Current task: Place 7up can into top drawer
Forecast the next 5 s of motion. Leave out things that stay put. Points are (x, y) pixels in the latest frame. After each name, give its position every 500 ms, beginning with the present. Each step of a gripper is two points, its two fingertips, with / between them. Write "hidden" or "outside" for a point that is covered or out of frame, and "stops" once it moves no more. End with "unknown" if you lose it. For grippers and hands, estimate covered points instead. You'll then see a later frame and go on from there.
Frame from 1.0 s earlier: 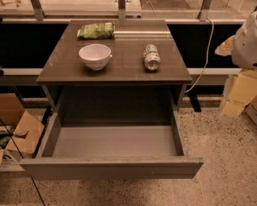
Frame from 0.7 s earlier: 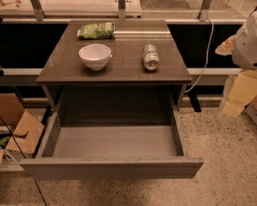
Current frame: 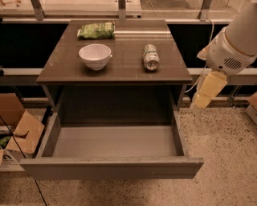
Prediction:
robot gripper: (194, 111)/(198, 56) (190, 108)/(196, 55) (177, 101)/(193, 53) (164, 86)/(185, 45) (154, 77)/(177, 43) (150, 75)/(174, 43) (138, 71)/(163, 43) (130, 68)/(156, 43) (128, 65)/(154, 43) (134, 64)/(154, 47) (140, 64)/(151, 52)

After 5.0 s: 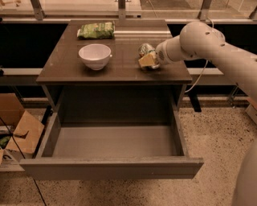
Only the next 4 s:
7up can: (149, 56) (153, 49) (155, 59) (154, 76) (147, 97) (138, 112) (132, 123) (131, 127) (129, 130)
robot gripper: (140, 64)/(151, 52) (148, 59)/(158, 46) (152, 70)/(162, 54) (154, 88)/(164, 69) (148, 108)/(158, 88) (139, 123)/(149, 105) (132, 134)/(142, 118) (130, 137)/(139, 122) (127, 140)/(137, 126)

